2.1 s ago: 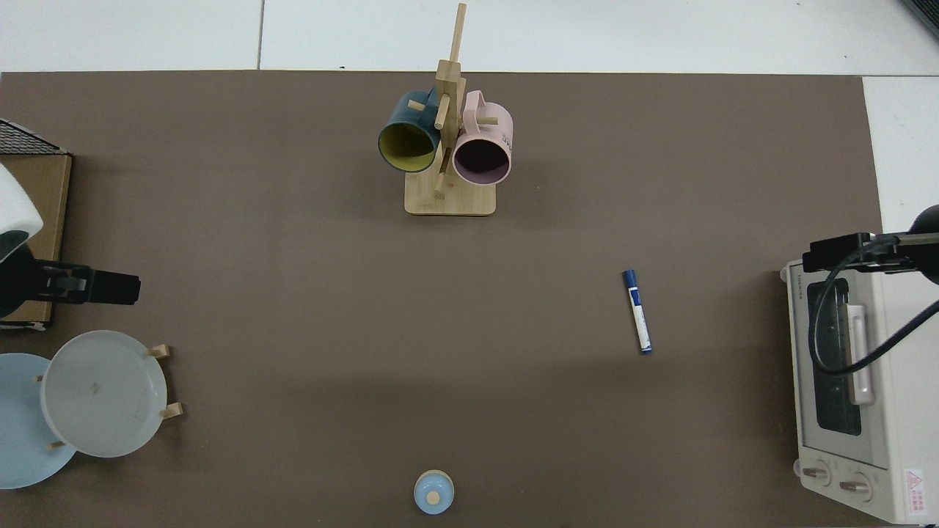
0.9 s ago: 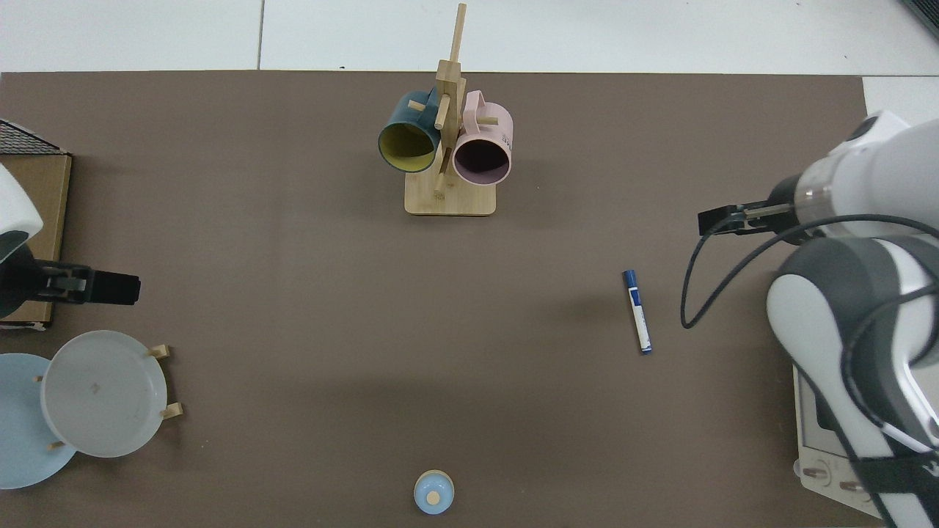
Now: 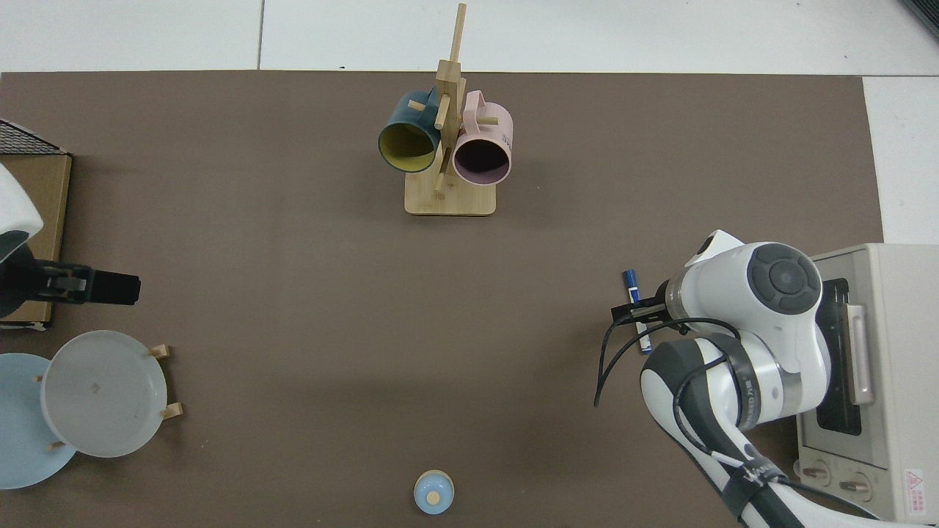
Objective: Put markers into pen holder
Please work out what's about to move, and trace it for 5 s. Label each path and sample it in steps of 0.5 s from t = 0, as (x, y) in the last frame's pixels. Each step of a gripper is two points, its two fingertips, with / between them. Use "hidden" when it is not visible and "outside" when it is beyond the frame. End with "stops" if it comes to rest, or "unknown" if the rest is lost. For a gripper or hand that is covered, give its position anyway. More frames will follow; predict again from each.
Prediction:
blue and white marker: (637, 311) (637, 311) (637, 311) (638, 305) (640, 287) (642, 261) (601, 260) (522, 282) (445, 296) (398, 309) (391, 315)
robot's left gripper: (134, 290)/(48, 281) (164, 299)/(86, 274) (250, 322)/(187, 282) (283, 340)/(244, 278) (273, 321)/(253, 244) (271, 325)/(256, 247) (254, 331)/(241, 253) (247, 327)/(251, 246) (272, 336)/(287, 255) (303, 338)/(317, 257) (330, 330)/(340, 277)
robot's right gripper: (672, 311)/(621, 321) (665, 340)/(616, 348) (655, 342)/(624, 347) (646, 341)/(637, 343) (648, 323)/(639, 325) (656, 291)/(646, 295) (628, 287)/(620, 297) (550, 283)/(545, 296) (472, 315)/(467, 329) (430, 317)/(425, 331) (427, 330)/(421, 344)

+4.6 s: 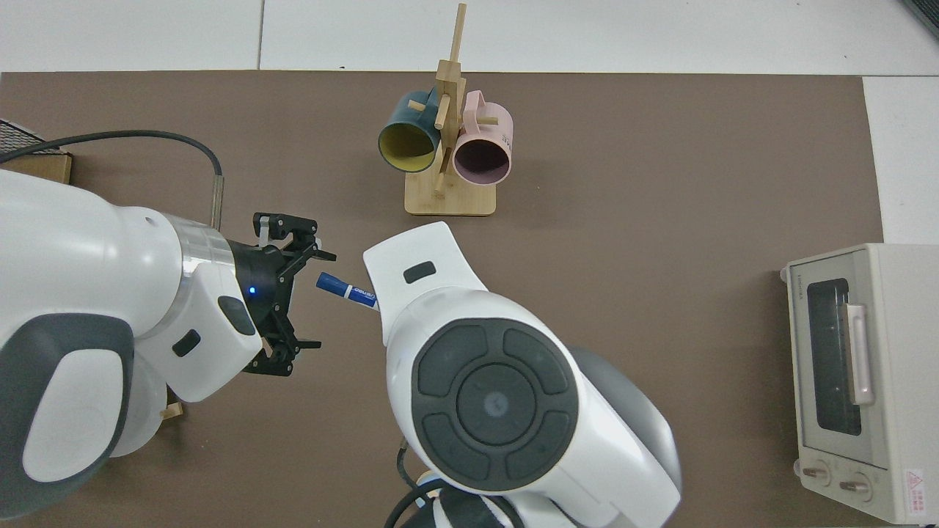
blue and white marker: (393, 309) (390, 317) (385, 317) (382, 318) (381, 318) (381, 318) (380, 318) (373, 314) (287, 294) (177, 272) (0, 260)
robot's left gripper: (316, 340)/(330, 261) (334, 321)/(340, 286) (340, 308)/(343, 291) (335, 311)/(338, 294) (335, 312)/(338, 294) (334, 313)/(337, 295) (333, 313)/(337, 295) (329, 313)/(332, 297) (302, 312)/(305, 296) (127, 275)/(129, 258) outside
robot's right gripper: (428, 320)/(422, 334) (425, 329)/(420, 343) (422, 331)/(416, 344) (420, 331)/(415, 345) (420, 332)/(414, 345) (419, 332)/(414, 346) (419, 333)/(413, 346) (424, 303)/(403, 351) (449, 284)/(413, 359) (682, 209)/(622, 265) (899, 179)/(821, 203)

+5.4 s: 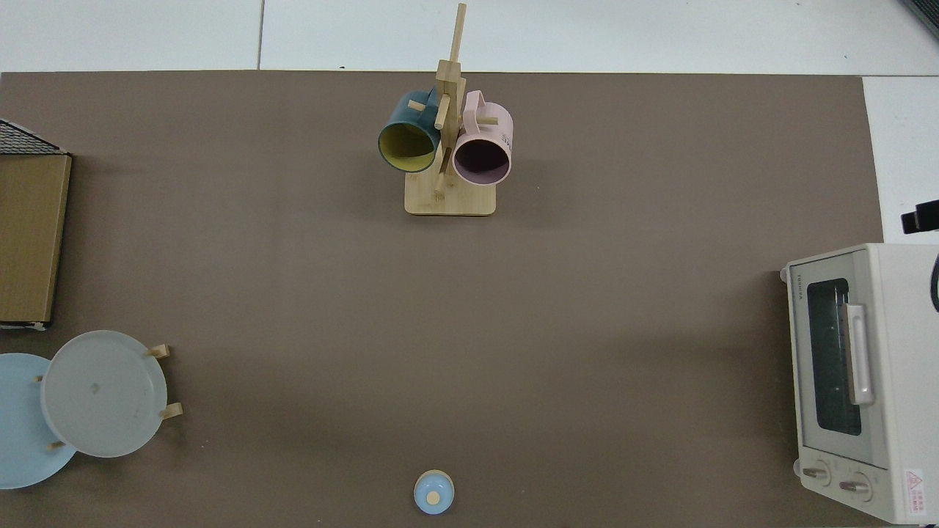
robot's left gripper: outside outside outside outside outside outside outside (96, 283)/(56, 223) (252, 283)/(195, 240) (242, 256)/(167, 228) (183, 247)/(104, 226)
robot's right gripper: outside/(906, 228) outside/(903, 253) outside/(870, 254) (936, 242)/(858, 254) outside/(863, 254) outside/(861, 255) outside/(874, 252) (924, 239)/(846, 253) (920, 238)/(842, 253) (925, 239)/(847, 252) (933, 239)/(854, 253)

